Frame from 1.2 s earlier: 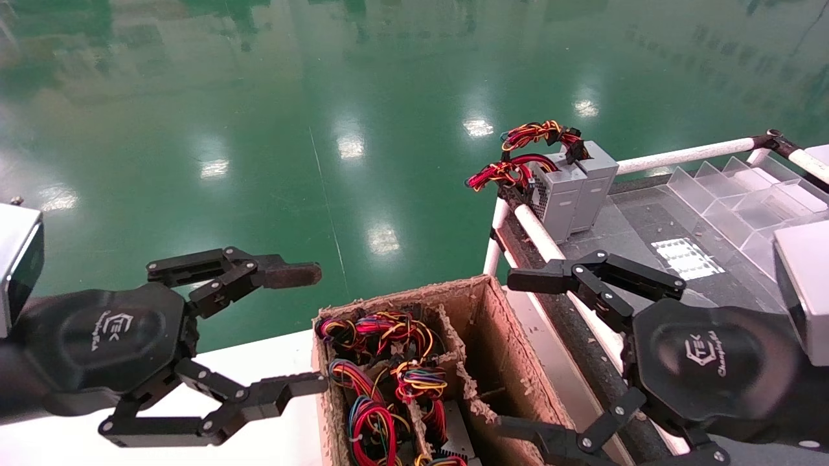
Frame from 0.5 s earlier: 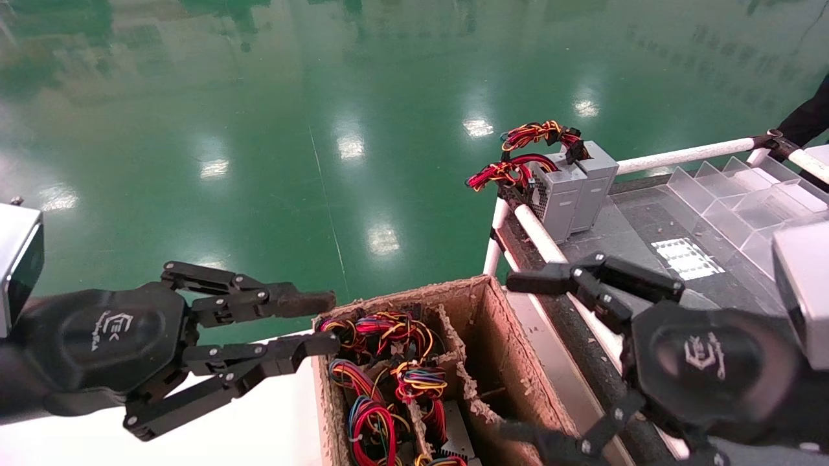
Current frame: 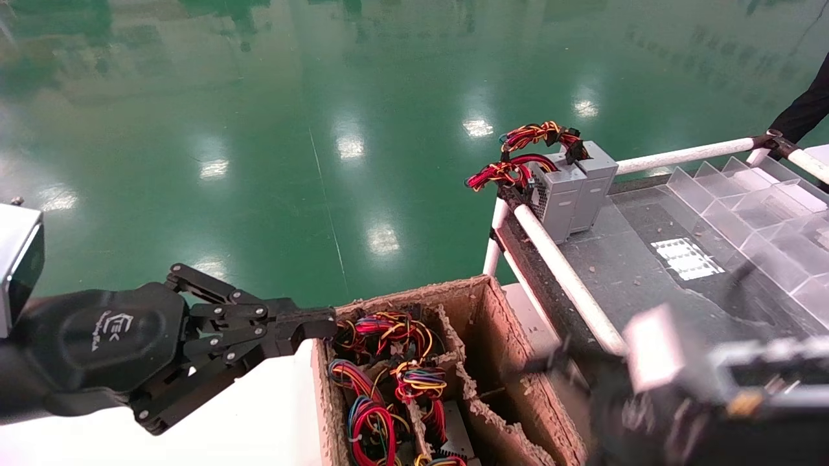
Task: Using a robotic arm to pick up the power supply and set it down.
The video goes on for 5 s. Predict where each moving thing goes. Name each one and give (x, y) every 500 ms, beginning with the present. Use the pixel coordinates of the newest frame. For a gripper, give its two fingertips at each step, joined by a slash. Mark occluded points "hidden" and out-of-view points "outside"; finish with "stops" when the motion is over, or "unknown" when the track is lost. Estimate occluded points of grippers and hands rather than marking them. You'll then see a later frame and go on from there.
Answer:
grey power supply with cables: hidden hidden hidden hidden hidden hidden hidden (541, 447) (536, 429) (551, 349) (587, 226)
robot's left gripper: (338, 327)/(338, 314) (338, 324)/(338, 317) (337, 338)/(336, 304) (327, 369)/(326, 280) (313, 394)/(314, 265) stops
robot's right gripper: outside/(503, 401) outside outside outside outside outside outside outside (548, 384)/(548, 375) (570, 260)/(571, 252) (667, 120)/(671, 113)

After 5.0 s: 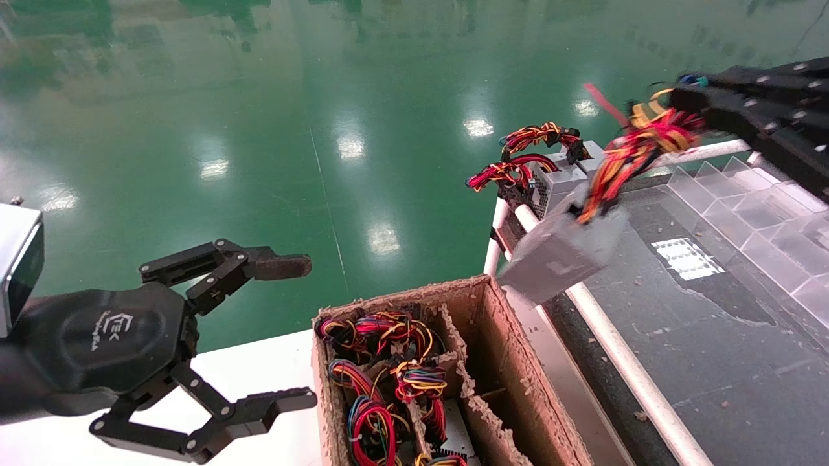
grey power supply with cables: (589, 217) (709, 246) (662, 272) (613, 238) (584, 219) (579, 208) (583, 206) (583, 212) stops
robot's right gripper: (676, 115)/(679, 109) (769, 137)/(773, 132) (700, 174)/(704, 169) (620, 155)/(623, 150) (581, 128)/(584, 124) (583, 105)/(586, 102) (599, 101)/(602, 98) (600, 110)/(605, 106) (602, 101)/(616, 89) (599, 88)/(630, 61) (572, 125)/(607, 85)

